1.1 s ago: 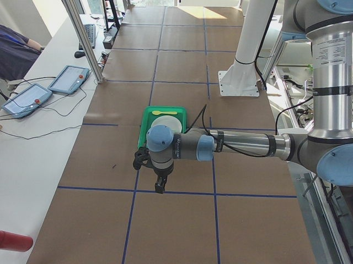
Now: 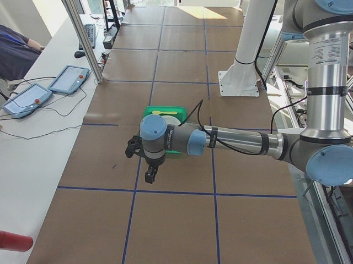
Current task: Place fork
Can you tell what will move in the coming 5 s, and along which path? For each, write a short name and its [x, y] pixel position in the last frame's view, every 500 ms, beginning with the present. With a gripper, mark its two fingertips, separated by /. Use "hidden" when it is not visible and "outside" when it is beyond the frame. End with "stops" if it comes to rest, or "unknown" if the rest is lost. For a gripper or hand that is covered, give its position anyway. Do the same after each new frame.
pale green plastic fork: hidden hidden [166, 130] [166, 130] [166, 130] [166, 130] [166, 130] [167, 129] [166, 129] [158, 130] [157, 136]
black robot gripper: [149, 183]/[151, 179] [152, 162]/[153, 158] [155, 143]/[156, 139] [163, 134]/[164, 131] [166, 134]/[167, 131] [167, 135]/[168, 131] [168, 135]/[169, 132] [170, 133]/[171, 130] [170, 131]/[170, 129] [163, 132]/[163, 130] [161, 138]/[161, 136]

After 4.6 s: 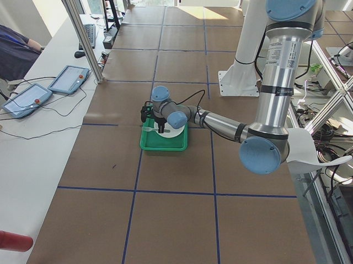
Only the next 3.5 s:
pale green plastic fork: [156, 130] [157, 138] [158, 143] [158, 143] [158, 143] hidden hidden hidden
black robot gripper: [161, 133]/[161, 130] [161, 140]/[161, 138] [161, 145]/[161, 142] [156, 151]/[157, 147] [146, 167]/[148, 163] [147, 177]/[149, 172] [148, 186]/[150, 182] [148, 194]/[151, 190]

